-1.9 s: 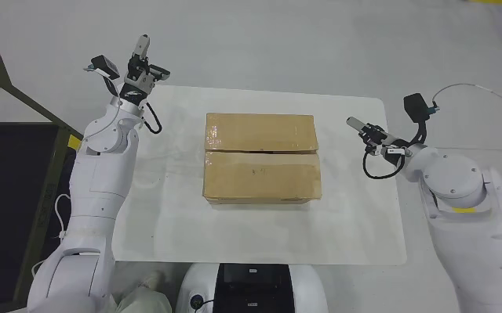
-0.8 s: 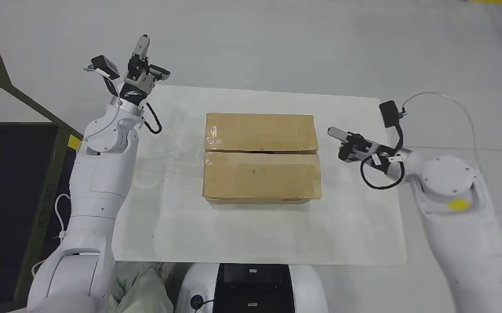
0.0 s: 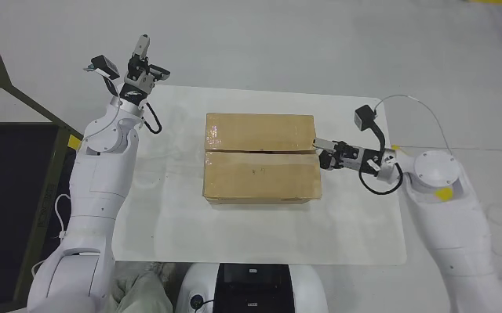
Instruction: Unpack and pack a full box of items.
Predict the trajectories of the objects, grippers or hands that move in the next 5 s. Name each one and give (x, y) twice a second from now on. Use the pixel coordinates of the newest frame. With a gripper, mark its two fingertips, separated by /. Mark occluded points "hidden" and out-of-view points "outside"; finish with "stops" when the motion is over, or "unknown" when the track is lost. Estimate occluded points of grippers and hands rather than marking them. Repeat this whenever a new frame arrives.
robot's right gripper: (314, 141)/(319, 157) (318, 144)/(314, 162) (322, 158)/(313, 171) (317, 188)/(310, 192) (306, 208)/(303, 213) (293, 222)/(300, 226) (287, 223)/(303, 226) (284, 220)/(301, 221) (298, 195)/(306, 196) (332, 157)/(336, 167) (335, 141)/(329, 163)

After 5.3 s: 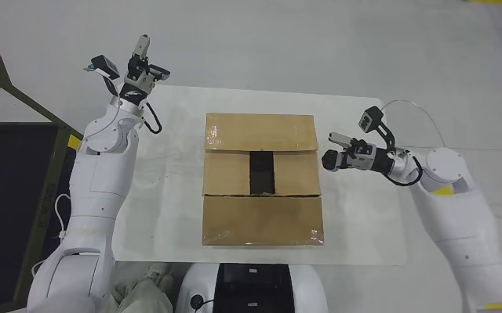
robot's right gripper: (331, 134)/(323, 159) (322, 124)/(313, 152) (322, 107)/(310, 137) (313, 90)/(302, 122) (305, 73)/(300, 107) (302, 66)/(302, 101) (292, 69)/(300, 102) (293, 64)/(300, 99) (286, 70)/(290, 101) (266, 104)/(278, 126) (261, 139)/(278, 154)

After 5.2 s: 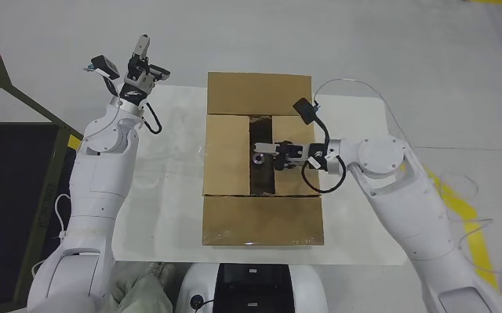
robot's left gripper: (163, 64)/(144, 36) (163, 64)/(144, 36) (168, 67)/(150, 42) (166, 89)/(142, 74) (170, 99)/(158, 93) (170, 99)/(157, 93) (170, 99)/(157, 93) (161, 85)/(145, 78) (170, 84)/(143, 74) (177, 107)/(166, 94) (180, 121)/(178, 104)
robot's right gripper: (255, 147)/(275, 159) (252, 149)/(275, 160) (251, 151)/(273, 163) (241, 156)/(261, 170) (233, 163)/(253, 178) (225, 164)/(243, 180) (216, 167)/(228, 172) (180, 175)/(198, 173) (163, 185)/(186, 180) (166, 178)/(188, 175) (205, 163)/(221, 165)

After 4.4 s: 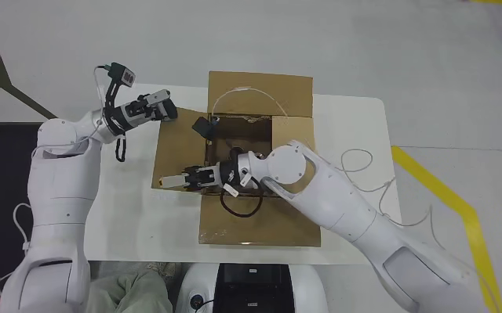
robot's left gripper: (178, 106)/(166, 93) (179, 117)/(176, 102) (180, 114)/(175, 97) (183, 96)/(175, 84) (213, 91)/(218, 83) (226, 96)/(240, 91) (223, 91)/(243, 87) (251, 107)/(282, 108) (270, 126)/(303, 123) (272, 134)/(307, 134) (285, 121)/(317, 117)
robot's right gripper: (161, 183)/(184, 179) (198, 163)/(215, 165) (219, 167)/(233, 168) (241, 171)/(250, 175) (263, 178)/(265, 183) (267, 181)/(267, 185) (267, 181)/(267, 188) (287, 199)/(283, 206) (288, 209)/(283, 215) (282, 207)/(278, 215) (275, 211)/(274, 219)

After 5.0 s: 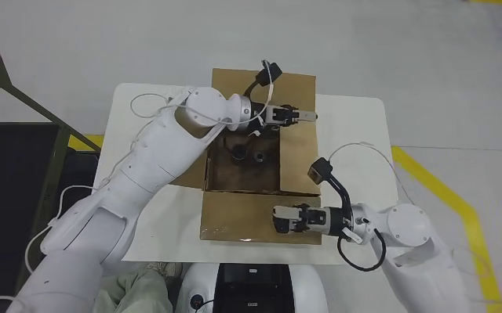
robot's left gripper: (285, 121)/(317, 117) (295, 120)/(322, 118) (279, 131)/(310, 128) (280, 133)/(311, 130) (290, 119)/(316, 115) (294, 121)/(318, 119) (271, 102)/(291, 102) (251, 98)/(266, 95) (224, 97)/(229, 90) (182, 88)/(180, 74) (163, 80)/(157, 58)
robot's right gripper: (275, 211)/(274, 219) (279, 185)/(278, 196) (284, 191)/(283, 199) (284, 192)/(284, 201) (275, 193)/(278, 206) (288, 183)/(287, 190) (316, 172)/(318, 175) (334, 158)/(338, 167) (341, 146)/(343, 162) (331, 143)/(334, 161) (323, 141)/(328, 159)

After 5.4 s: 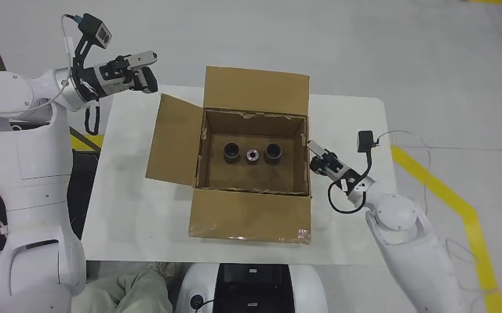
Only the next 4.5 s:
robot's right gripper: (308, 142)/(313, 159) (308, 133)/(318, 147) (269, 143)/(294, 143) (248, 152)/(282, 145) (249, 152)/(282, 145) (246, 157)/(280, 144) (247, 165)/(280, 141) (247, 166)/(280, 141) (247, 166)/(278, 136) (256, 162)/(281, 137)

